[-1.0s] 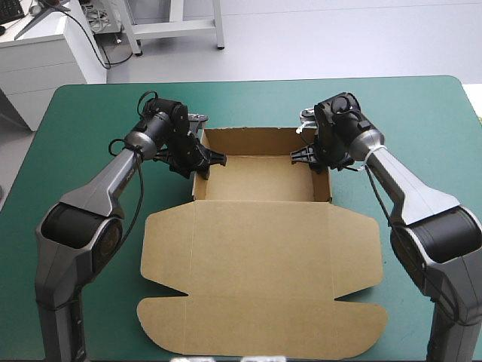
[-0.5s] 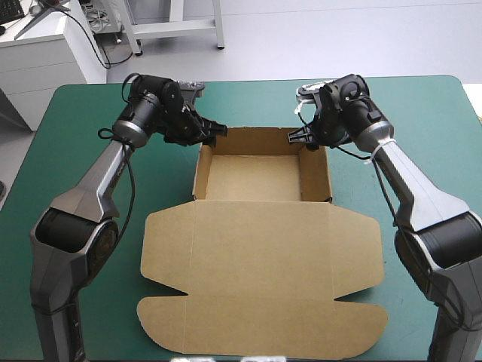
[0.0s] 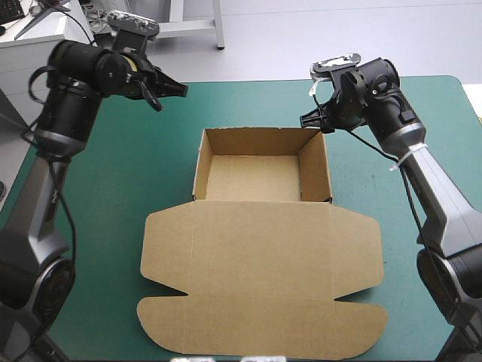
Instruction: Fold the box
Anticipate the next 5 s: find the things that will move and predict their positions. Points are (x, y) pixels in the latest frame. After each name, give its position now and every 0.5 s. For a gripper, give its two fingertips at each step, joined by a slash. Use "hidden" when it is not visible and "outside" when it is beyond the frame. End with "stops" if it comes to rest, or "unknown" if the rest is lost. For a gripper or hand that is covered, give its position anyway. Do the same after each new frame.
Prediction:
brown cardboard box with open lid: (262, 238) (262, 238) (262, 238) (268, 238) (295, 234) (338, 229) (381, 223) (413, 219) stops
left gripper: (139, 90)/(157, 94) (96, 117)/(121, 123) (93, 202)/(120, 209) (83, 265)/(111, 274) (75, 299)/(103, 307) (75, 300)/(102, 308) (74, 301)/(101, 310) (75, 299)/(102, 307) (77, 286)/(104, 294) (83, 280)/(111, 289) (87, 280)/(115, 288)
right gripper: (322, 134)/(337, 130) (317, 146)/(333, 143) (311, 169)/(329, 168) (319, 175)/(331, 174) (338, 171)/(345, 170) outside outside outside (478, 176)/(480, 173) (436, 234)/(466, 232) (406, 291)/(436, 288)

